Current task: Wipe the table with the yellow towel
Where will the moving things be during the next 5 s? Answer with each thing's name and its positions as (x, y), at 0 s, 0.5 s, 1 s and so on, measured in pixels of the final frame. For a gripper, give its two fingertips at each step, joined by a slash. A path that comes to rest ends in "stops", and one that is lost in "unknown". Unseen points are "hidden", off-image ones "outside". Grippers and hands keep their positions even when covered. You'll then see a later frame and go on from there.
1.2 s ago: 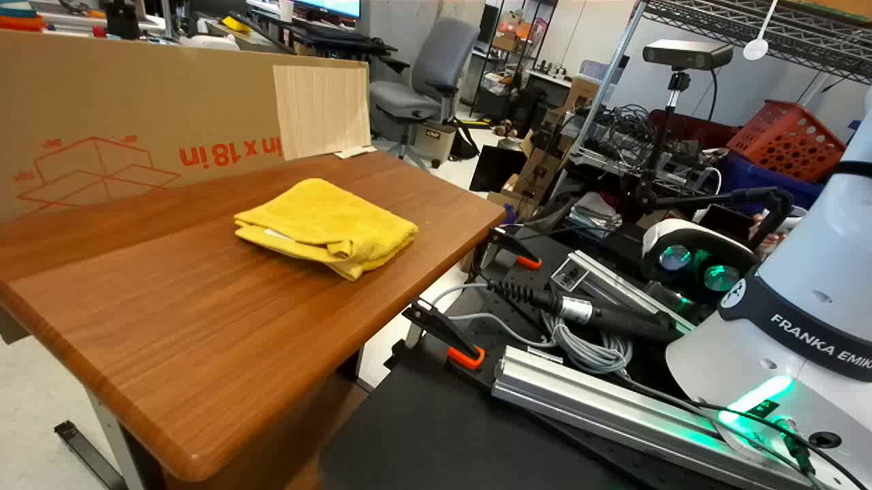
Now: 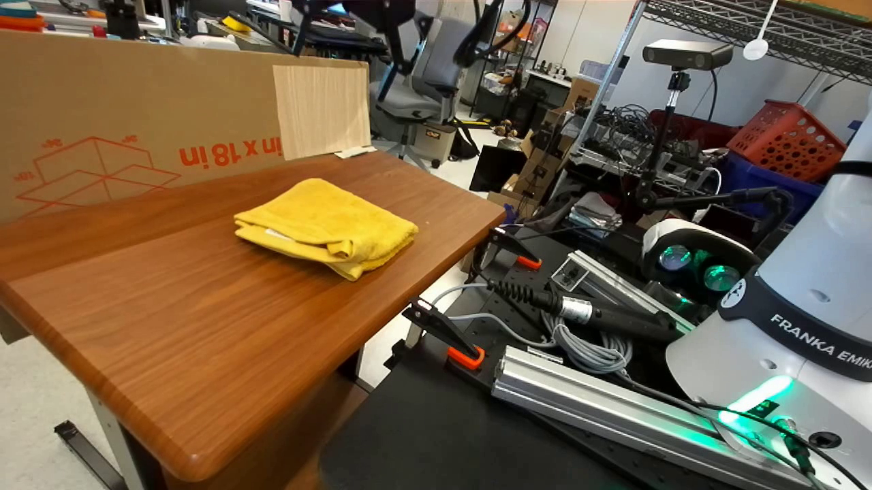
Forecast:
yellow towel: (326, 227) (326, 227) (326, 227) (327, 227) (328, 227) (351, 208) (373, 197) (393, 193) (404, 191) (382, 203) (349, 219)
gripper: (376, 97)/(301, 56) (362, 160)/(294, 137) (361, 173)/(294, 153) (375, 194)/(313, 179) (380, 227)/(321, 216) (395, 212)/(344, 198) (415, 205)/(372, 187) (428, 204)/(392, 186) (440, 204)/(407, 186) (430, 226)/(389, 207) (394, 235)/(345, 214)

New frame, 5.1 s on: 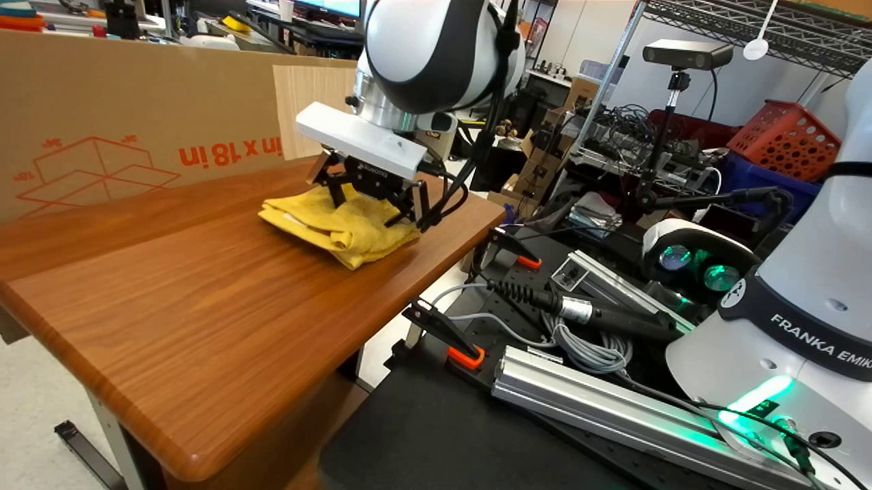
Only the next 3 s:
yellow towel: (341, 223) (313, 246) (268, 261) (193, 234) (192, 215) (235, 205) (270, 205)
gripper: (388, 238)/(336, 217) (369, 256)/(307, 237) (338, 266)/(267, 245) (265, 237)/(196, 207) (246, 228)/(186, 197) (291, 221)/(239, 193) (340, 191)/(284, 156)

